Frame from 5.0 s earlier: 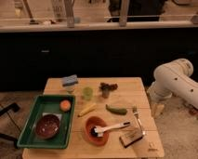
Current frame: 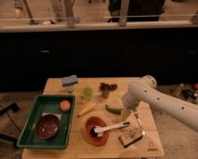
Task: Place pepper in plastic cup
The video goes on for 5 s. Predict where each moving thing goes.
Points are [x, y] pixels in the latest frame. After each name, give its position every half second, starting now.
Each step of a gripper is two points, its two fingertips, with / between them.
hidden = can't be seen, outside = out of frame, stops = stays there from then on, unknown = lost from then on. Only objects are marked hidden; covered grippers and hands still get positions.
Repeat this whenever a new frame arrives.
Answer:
robot's right gripper: [121, 119]/[121, 100] [119, 122]/[119, 103] [118, 123]/[118, 104] [118, 124]/[118, 106] [118, 125]/[118, 107] [117, 123]/[117, 104] [113, 120]/[114, 102] [111, 118]/[113, 102] [112, 115]/[114, 103] [113, 109]/[114, 107] [114, 109]/[114, 108]

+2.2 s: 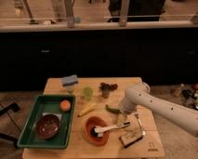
green pepper: [117, 110] [117, 110] [117, 110] [117, 110] [118, 110] [118, 109] [117, 108] [115, 107] [113, 105] [111, 103] [109, 101]
robot's right gripper: [118, 125]/[117, 107] [115, 121]/[116, 103] [112, 119]/[113, 102] [111, 117]/[114, 101] [112, 113]/[114, 105] [114, 110]/[114, 108] [115, 109]/[115, 108] [116, 106]/[116, 105] [115, 105]/[116, 103] [114, 102]/[114, 101] [111, 98]/[111, 96]

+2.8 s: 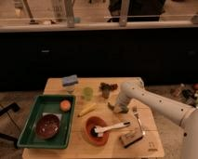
green pepper: [118, 109] [116, 107] [114, 105] [112, 103] [110, 102] [108, 100] [106, 98] [103, 96] [101, 94] [99, 92] [97, 90]
robot's right gripper: [114, 109]/[114, 108] [116, 106]/[116, 105] [115, 106]/[116, 105] [115, 102]/[115, 101] [112, 99]/[112, 98] [108, 97]/[108, 95] [106, 95]/[106, 94] [103, 94]/[103, 92] [98, 92]/[98, 91] [95, 92]/[95, 91] [93, 91]/[93, 90]

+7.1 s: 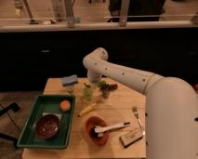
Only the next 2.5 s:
green pepper: [96, 85] [92, 85] [90, 86] [88, 86] stops
robot's right gripper: [92, 87]/[92, 86] [89, 88]/[89, 87] [87, 89]/[86, 88] [85, 89]/[84, 88] [86, 88]/[86, 88] [86, 90]/[86, 89]

